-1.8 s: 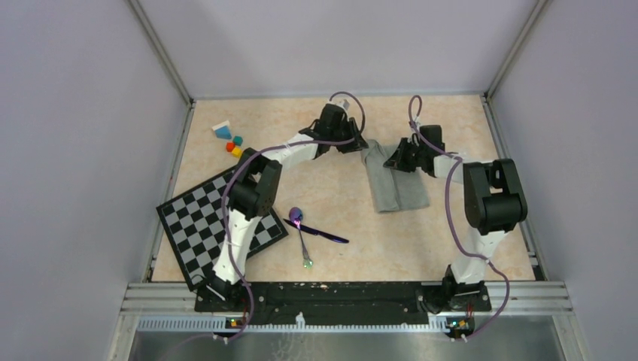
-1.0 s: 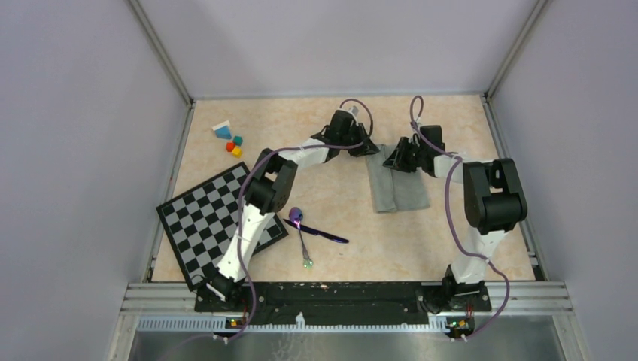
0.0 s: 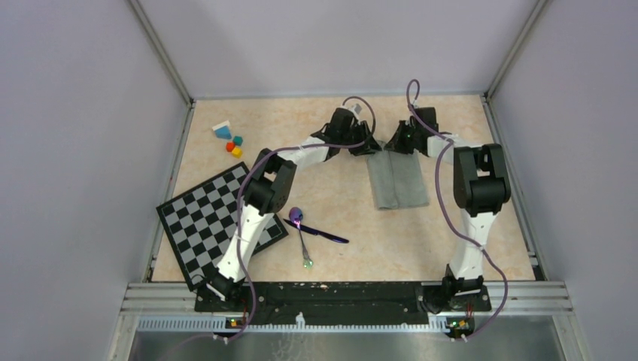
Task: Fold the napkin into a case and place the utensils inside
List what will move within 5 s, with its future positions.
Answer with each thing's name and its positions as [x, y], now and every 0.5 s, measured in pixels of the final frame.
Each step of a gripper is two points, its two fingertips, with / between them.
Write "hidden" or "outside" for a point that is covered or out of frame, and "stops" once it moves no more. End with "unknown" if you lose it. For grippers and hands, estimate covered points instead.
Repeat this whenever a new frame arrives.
grey cloth napkin: [397, 176] [396, 175] [396, 174] [396, 174] [396, 174] [396, 174] [397, 172] [395, 170] [383, 182] [376, 190] [377, 192]
robot's left gripper: [375, 151]/[381, 149] [377, 141]/[379, 140] [376, 147]/[376, 147] [375, 147]/[375, 147] [375, 147]/[375, 147] [375, 147]/[375, 147] [375, 146]/[375, 146] [371, 146]/[379, 142] [359, 142]/[370, 138] [341, 199]/[356, 200] [382, 211]/[403, 222]
robot's right gripper: [386, 148]/[386, 148] [385, 148]/[386, 148] [386, 150]/[390, 151] [368, 163]/[370, 164] [367, 169]/[369, 170] [366, 191]/[368, 191] [378, 201]/[380, 202] [394, 188]/[402, 191] [389, 184]/[394, 186] [374, 192]/[385, 196] [427, 182]/[444, 195]

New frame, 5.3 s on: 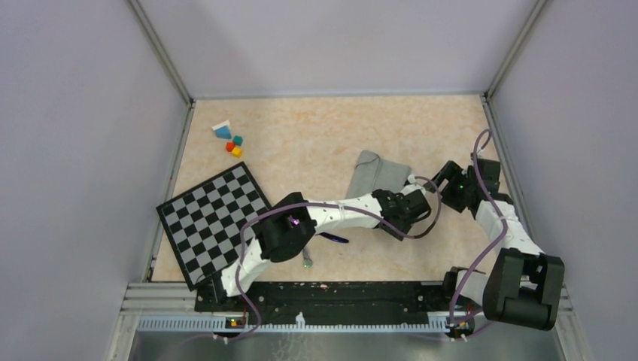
robot's left gripper: [381, 221]/[397, 232] [384, 223]/[385, 224] [390, 222]/[390, 222] [391, 225]/[391, 225] [376, 213]/[391, 218] [371, 167]/[371, 167] [374, 176]/[374, 176] [374, 176]/[374, 176] [363, 173]/[370, 172] [357, 176]/[363, 174] [361, 183]/[361, 183]
robot's right gripper: [425, 186]/[441, 199] [417, 191]/[433, 204] [395, 185]/[404, 199] [398, 188]/[402, 194] [403, 184]/[403, 184] [407, 181]/[407, 181] [399, 176]/[399, 176] [375, 175]/[375, 175] [373, 174]/[373, 174] [372, 176]/[372, 176] [363, 181]/[363, 181]

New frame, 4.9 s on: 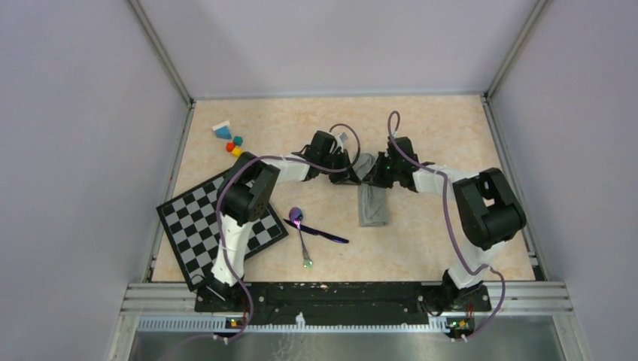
robot's left gripper: [361, 183]/[361, 183] [352, 183]/[362, 181] [358, 197]/[371, 197] [360, 200]/[361, 199] [360, 200]/[361, 200] [360, 200]/[362, 200] [343, 207]/[351, 206] [343, 179]/[347, 177] [363, 166]/[365, 166] [361, 162]/[364, 161] [345, 139]/[358, 138]
robot's right gripper: [363, 181]/[363, 181] [362, 184]/[363, 184] [362, 183]/[362, 184] [361, 178]/[370, 182] [366, 169]/[380, 177] [350, 162]/[360, 167] [338, 166]/[349, 172] [354, 185]/[358, 187] [361, 217]/[363, 217] [365, 214]/[367, 215] [379, 216]/[382, 217]

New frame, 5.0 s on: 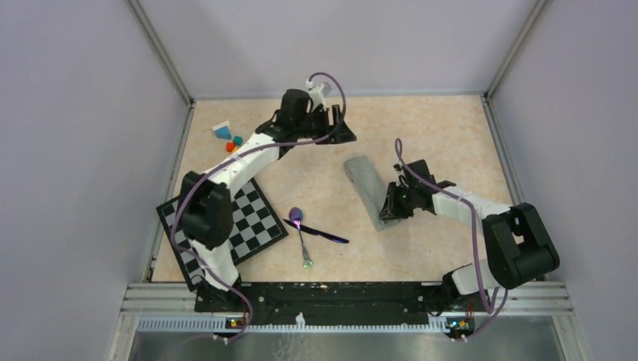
robot's left gripper: [341, 139]/[355, 138] [309, 172]/[325, 168] [301, 176]/[318, 172] [302, 178]/[318, 174] [301, 179]/[318, 175] [301, 179]/[318, 175] [301, 179]/[318, 175] [305, 179]/[321, 175] [339, 184]/[350, 184] [350, 170]/[356, 172] [353, 166]/[360, 169]
robot's right gripper: [380, 216]/[383, 216] [347, 169]/[361, 164] [344, 169]/[354, 164] [344, 167]/[351, 164] [345, 170]/[352, 166] [347, 172]/[354, 168] [349, 174]/[354, 171] [353, 172]/[354, 172] [364, 166]/[364, 166] stops

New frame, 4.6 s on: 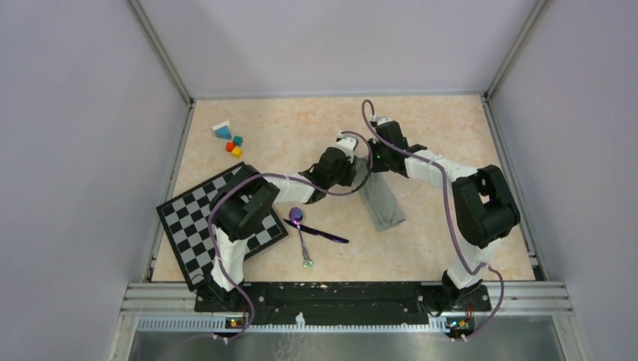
grey cloth napkin: [378, 194] [379, 194] [379, 194] [379, 198] [378, 198] [375, 197] [374, 196] [370, 197] [362, 197] [357, 198] [355, 198]
robot's left gripper: [350, 171]/[355, 173] [352, 167]/[359, 169] [354, 167]/[354, 167] [353, 168]/[353, 168] [356, 168]/[356, 168] [351, 167]/[351, 167] [346, 166]/[346, 166] [347, 167]/[347, 167] [340, 167]/[340, 167] [332, 167]/[332, 167] [333, 168]/[333, 168]
robot's right gripper: [369, 166]/[369, 166] [368, 166]/[368, 166] [368, 168]/[368, 168] [365, 175]/[365, 175] [362, 180]/[362, 180] [351, 178]/[352, 178] [349, 178]/[354, 178] [346, 176]/[347, 176] [337, 176]/[337, 176] [333, 177]/[337, 178] [338, 172]/[341, 172]

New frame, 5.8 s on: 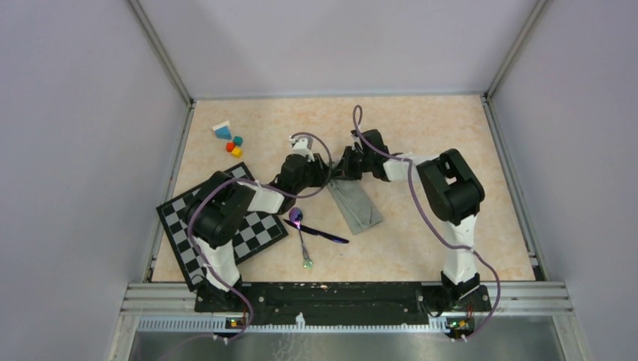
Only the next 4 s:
robot's left gripper: [328, 171]/[333, 170] [317, 176]/[321, 175] [327, 181]/[328, 180] [315, 181]/[318, 180] [327, 182]/[329, 181] [323, 183]/[326, 181] [328, 188]/[330, 187] [319, 190]/[324, 188] [294, 182]/[306, 177]
robot's right gripper: [330, 176]/[330, 176] [331, 176]/[331, 176] [327, 170]/[327, 170] [334, 175]/[336, 175] [335, 179]/[336, 180] [334, 179]/[335, 179] [339, 188]/[340, 188] [334, 185]/[342, 185] [336, 197]/[350, 188]

